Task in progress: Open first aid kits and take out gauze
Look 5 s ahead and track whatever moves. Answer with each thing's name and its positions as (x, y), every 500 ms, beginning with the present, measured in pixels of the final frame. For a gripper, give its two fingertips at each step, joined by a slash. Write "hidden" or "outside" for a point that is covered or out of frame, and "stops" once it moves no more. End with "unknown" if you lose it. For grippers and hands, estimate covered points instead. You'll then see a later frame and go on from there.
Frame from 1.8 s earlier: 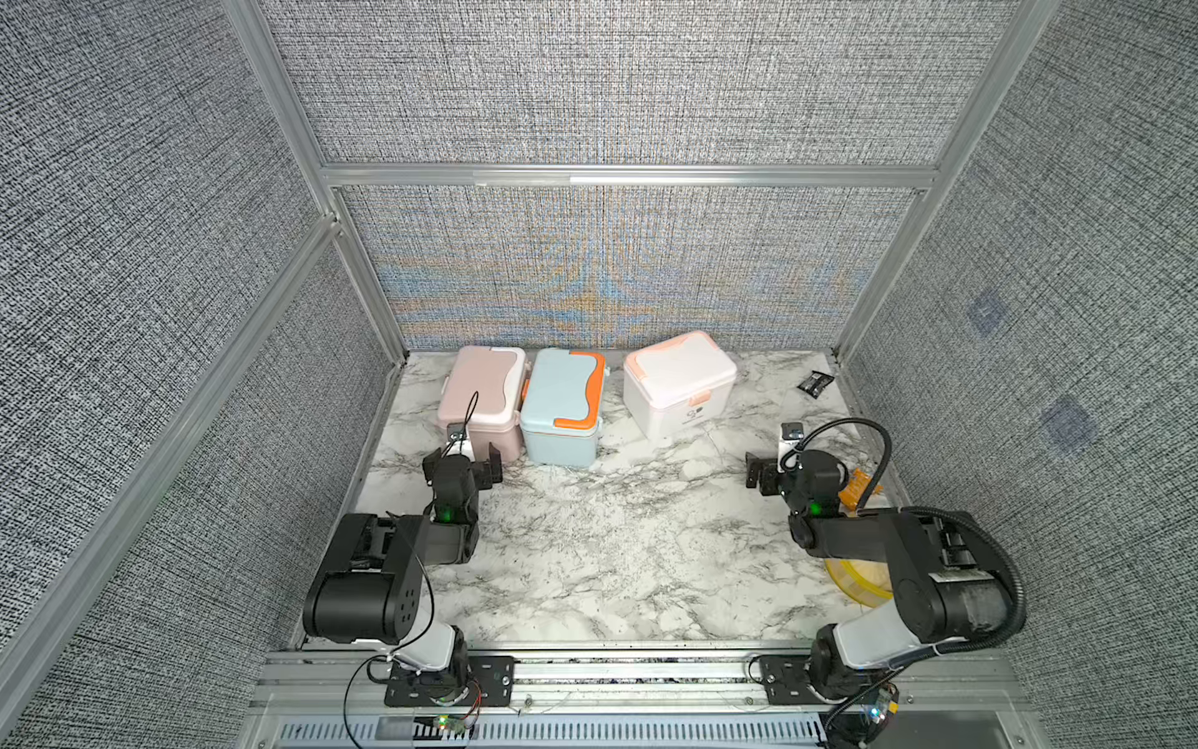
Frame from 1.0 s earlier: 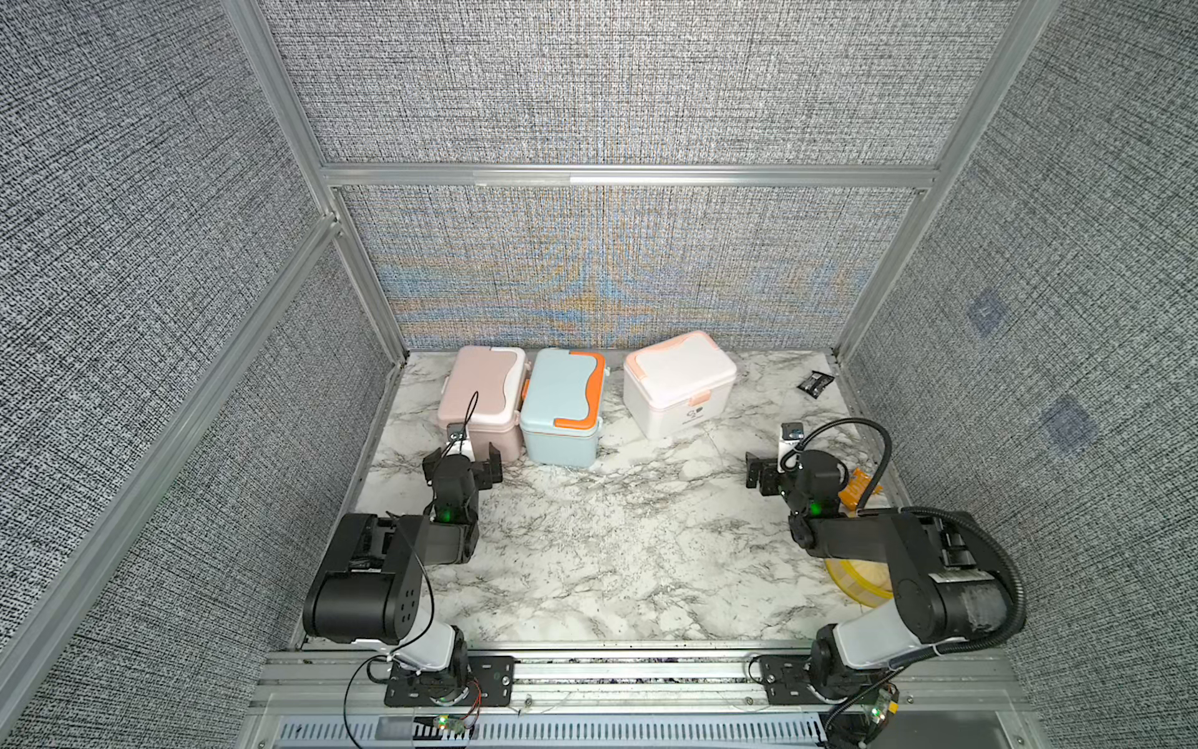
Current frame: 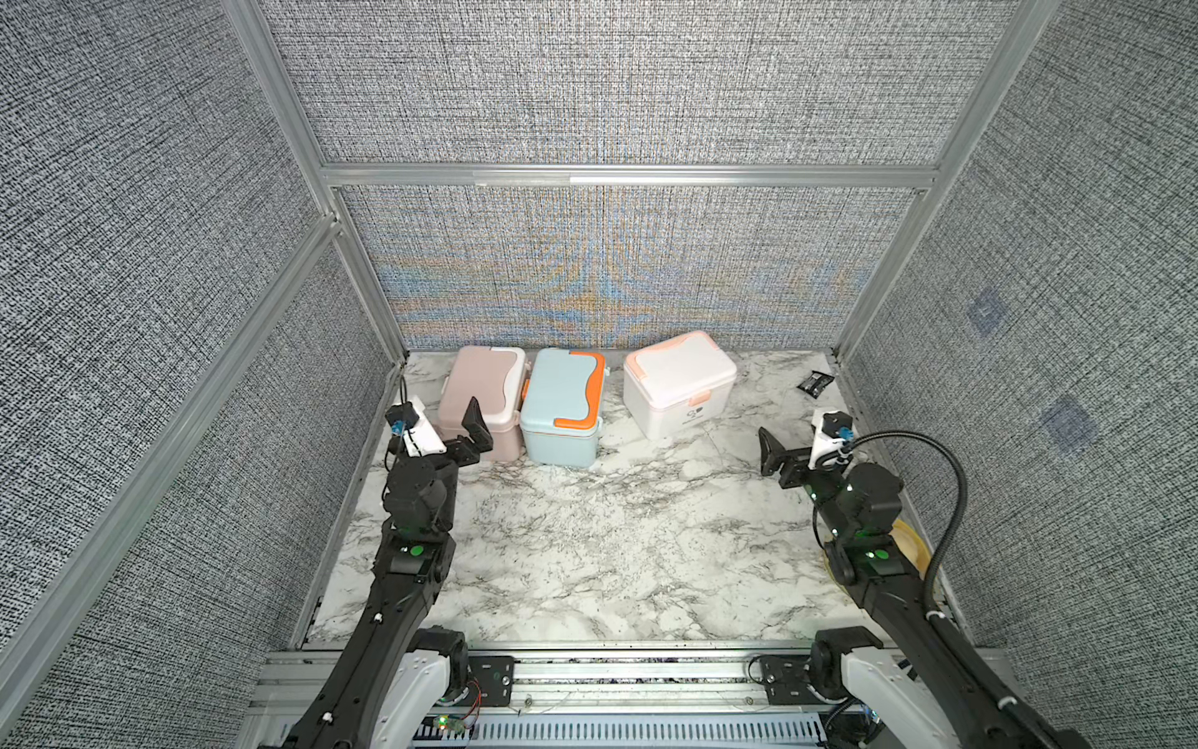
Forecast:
white first aid kit: (680, 384) (680, 384) (680, 384) (685, 386) (696, 391) (697, 411) (698, 430) (684, 453) (660, 479) (643, 495) (636, 497)
robot's left gripper: (421, 413)/(473, 399) (512, 368)/(541, 355) (599, 329)/(623, 314) (631, 342)/(668, 339) (655, 366)/(690, 366) (672, 357)/(709, 357) (669, 402)/(708, 401) (633, 459)/(677, 459) (606, 479)/(652, 481) (635, 462)/(683, 471) (647, 475)/(679, 480)
robot's right gripper: (762, 429)/(811, 423) (758, 428)/(795, 441) (729, 406)/(758, 425) (719, 396)/(746, 416) (722, 389)/(747, 408) (737, 381)/(761, 404) (716, 390)/(736, 408) (679, 448)/(701, 461) (657, 483)/(683, 493) (660, 506)/(678, 521) (669, 480)/(680, 496)

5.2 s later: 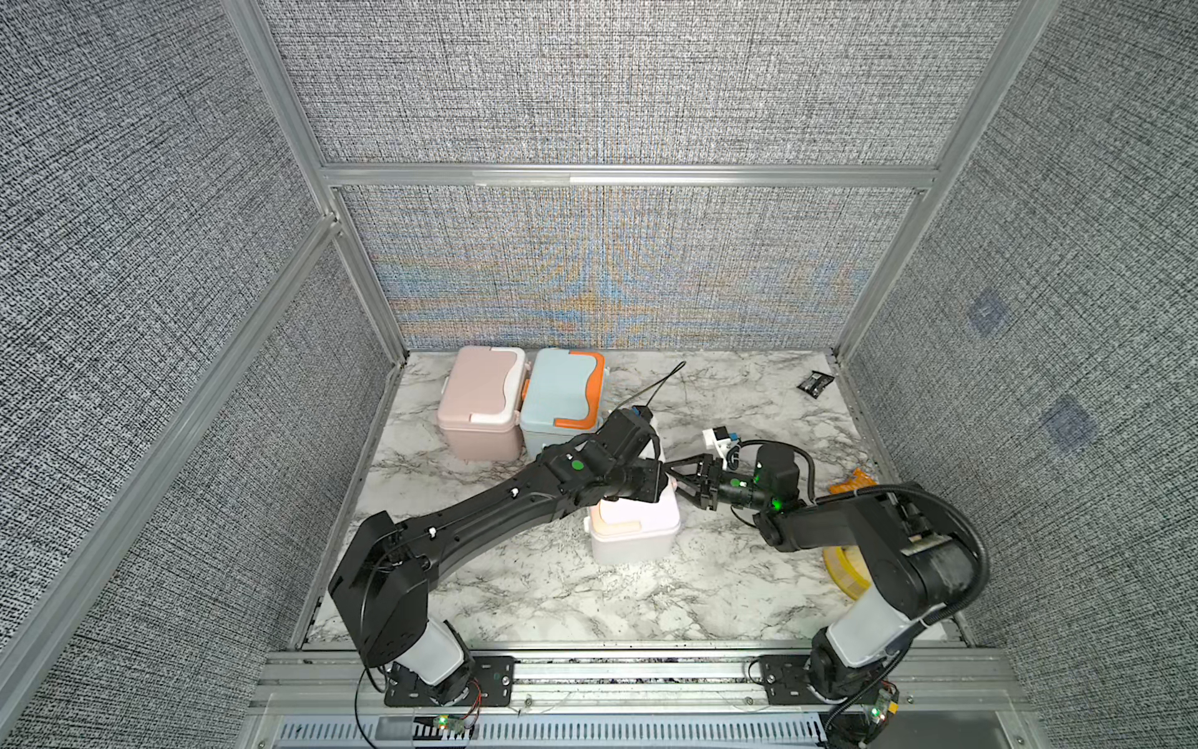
robot's left gripper: (651, 479)/(667, 481) (655, 479)/(662, 480) (658, 478)/(665, 479) (639, 479)/(664, 483) (584, 488)/(629, 496) (580, 497)/(625, 503) (577, 492)/(623, 498) (576, 487)/(621, 487) (585, 492)/(628, 491) (603, 497)/(644, 493) (569, 482)/(613, 478)
robot's right gripper: (664, 470)/(666, 483) (667, 469)/(665, 485) (683, 465)/(680, 483) (694, 457)/(698, 471) (669, 493)/(693, 499) (686, 490)/(714, 498) (696, 483)/(724, 492) (670, 472)/(685, 479) (661, 473)/(676, 481) (665, 472)/(680, 480) (657, 461)/(668, 467)

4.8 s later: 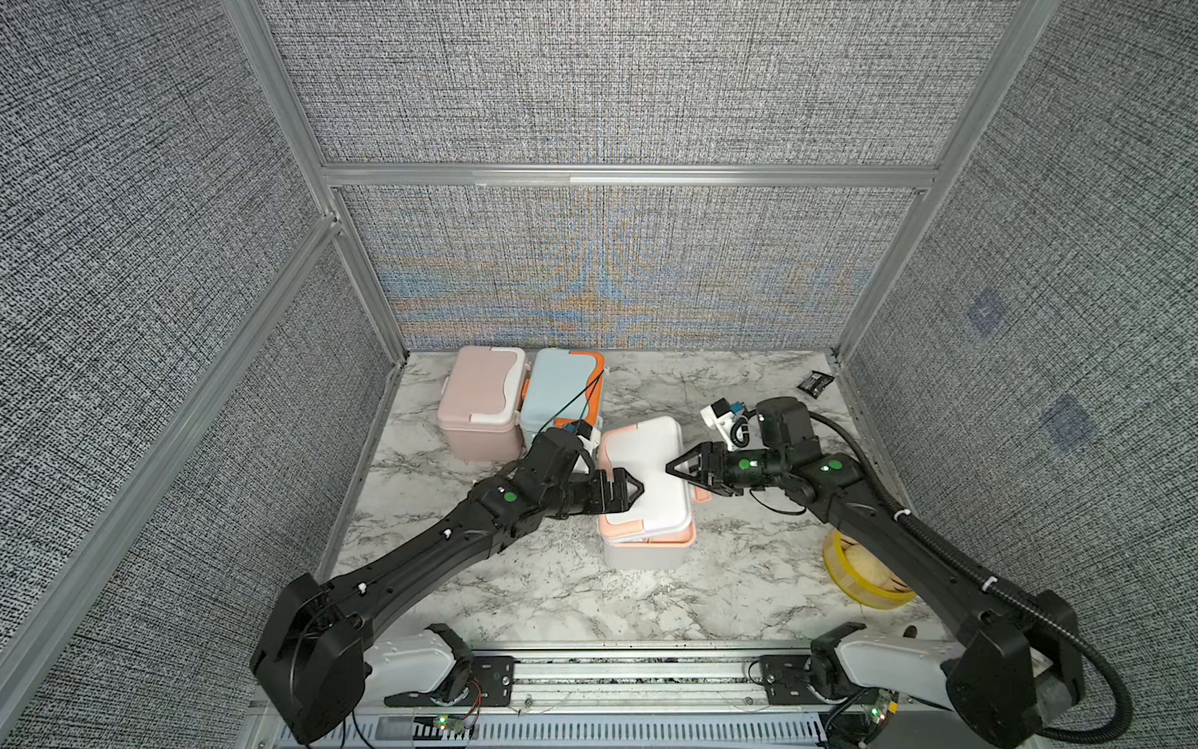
white first aid kit: (648, 494) (642, 489) (637, 491) (635, 492) (634, 492) (628, 492) (620, 492) (614, 494) (609, 495) stops
white gauze packet: hidden hidden hidden hidden (625, 468) (625, 468) (625, 468) (625, 468) (633, 454) (709, 439) (770, 450)
robot's left gripper: (600, 492)/(641, 488) (537, 473)/(585, 471) (472, 479)/(526, 477) (494, 472)/(548, 474) (533, 456)/(586, 460) (518, 467)/(571, 470) (503, 471)/(556, 471) (498, 480)/(551, 481) (500, 482)/(552, 484) (517, 480)/(566, 485) (532, 475)/(580, 480)
robot's right gripper: (666, 468)/(679, 476) (632, 453)/(643, 458) (558, 473)/(574, 474) (601, 458)/(635, 454) (639, 451)/(671, 454) (634, 459)/(651, 461) (644, 459)/(646, 459) (638, 462)/(649, 463) (647, 452)/(649, 453) (734, 423)/(734, 423) (790, 444)/(790, 444)

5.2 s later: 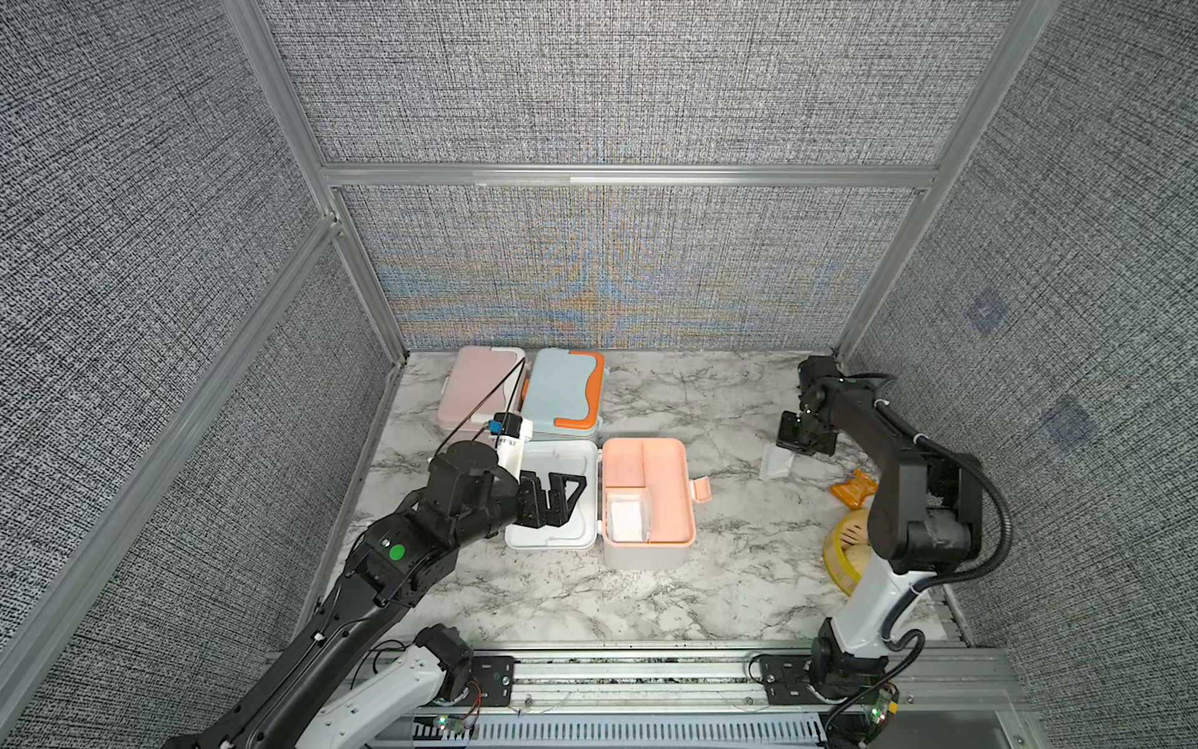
white gauze packet: (779, 459) (799, 461) (803, 463) hidden hidden hidden (803, 463) (803, 463) hidden (803, 463) (803, 463)
white gauze packet: (629, 515) (629, 515) (629, 515) (629, 515) (630, 515) (631, 515) (633, 515) (674, 495) (747, 485) (783, 501) (789, 505)
robot's left gripper: (537, 476)/(584, 481) (546, 476)/(592, 480) (555, 476)/(599, 479) (552, 487)/(593, 491) (541, 504)/(583, 506) (537, 507)/(580, 508) (538, 506)/(580, 507) (543, 500)/(586, 501) (580, 481)/(623, 488) (602, 480)/(645, 490) (606, 480)/(649, 490)
robot's right gripper: (795, 449)/(795, 449) (817, 454)/(818, 455) (804, 440)/(840, 449) (734, 447)/(770, 454) (656, 502)/(672, 501) (646, 515)/(656, 514) (652, 509)/(652, 508) (682, 486)/(682, 486) (774, 483)/(774, 483) (803, 491)/(803, 491) (811, 496)/(811, 496)

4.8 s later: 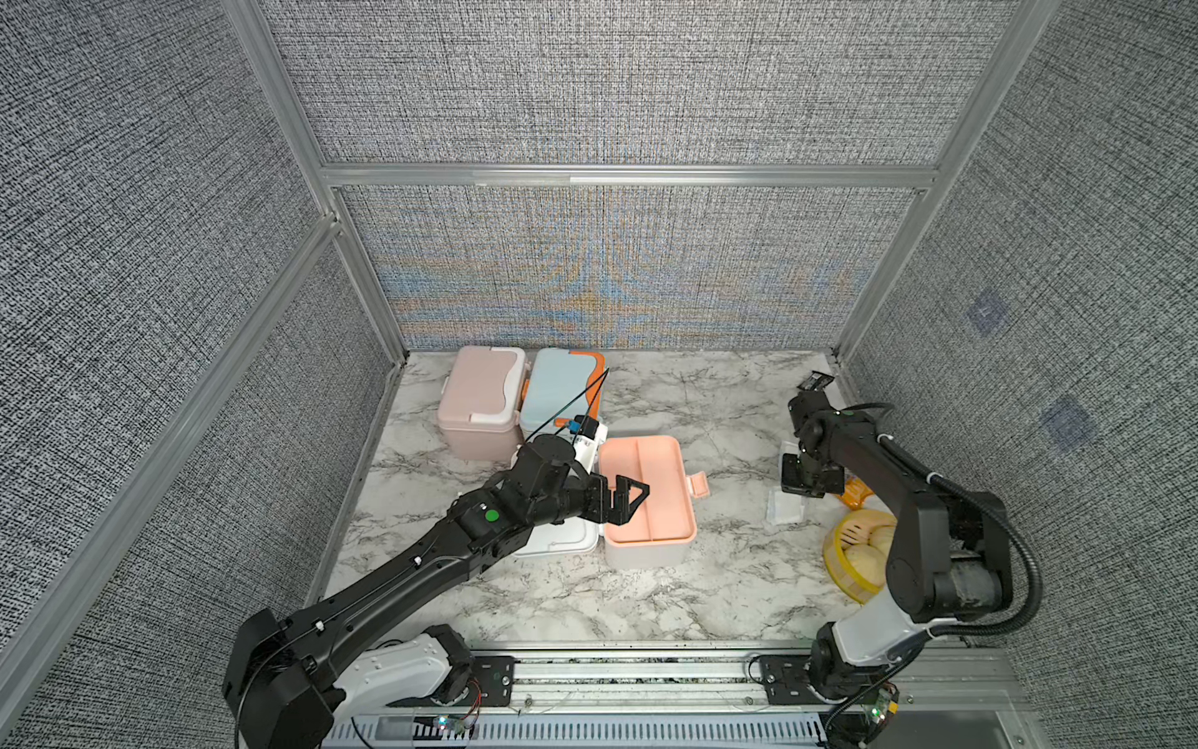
robot's left gripper: (605, 480)/(648, 490) (606, 478)/(649, 488) (602, 479)/(645, 489) (567, 481)/(611, 489) (534, 499)/(579, 505) (551, 507)/(594, 516) (558, 508)/(601, 517) (561, 505)/(604, 515) stops
robot's right gripper: (805, 494)/(806, 494) (816, 499)/(817, 499) (815, 493)/(842, 495) (773, 461)/(824, 473) (694, 473)/(740, 478) (635, 462)/(671, 459) (631, 472)/(649, 470) (638, 474)/(639, 474) (636, 470)/(636, 470) (647, 460)/(647, 460) (662, 469)/(663, 469)

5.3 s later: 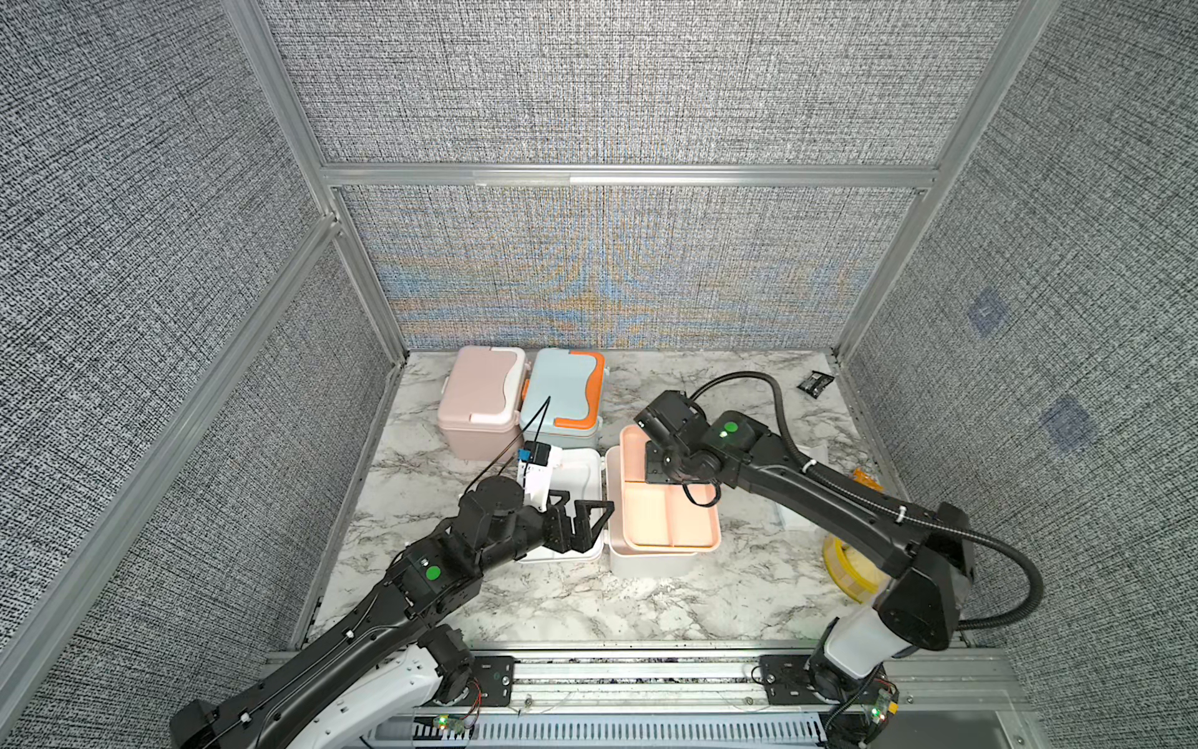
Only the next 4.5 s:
pink compartment tray: (668, 489) (715, 479) (730, 477) (744, 474) (695, 478) (646, 486) (653, 497) stops
robot's left gripper: (571, 495)/(612, 506) (575, 467)/(615, 486) (542, 466)/(578, 498) (559, 455)/(600, 480) (563, 476)/(606, 490) (539, 489)/(582, 502) stops
robot's right gripper: (663, 465)/(664, 465) (711, 448)/(711, 448) (807, 462)/(807, 462) (764, 445)/(764, 445) (661, 439)/(661, 439) (640, 461)/(641, 461) (650, 475)/(650, 475) (651, 476)/(652, 476) (651, 479)/(651, 479) (637, 474)/(668, 475)

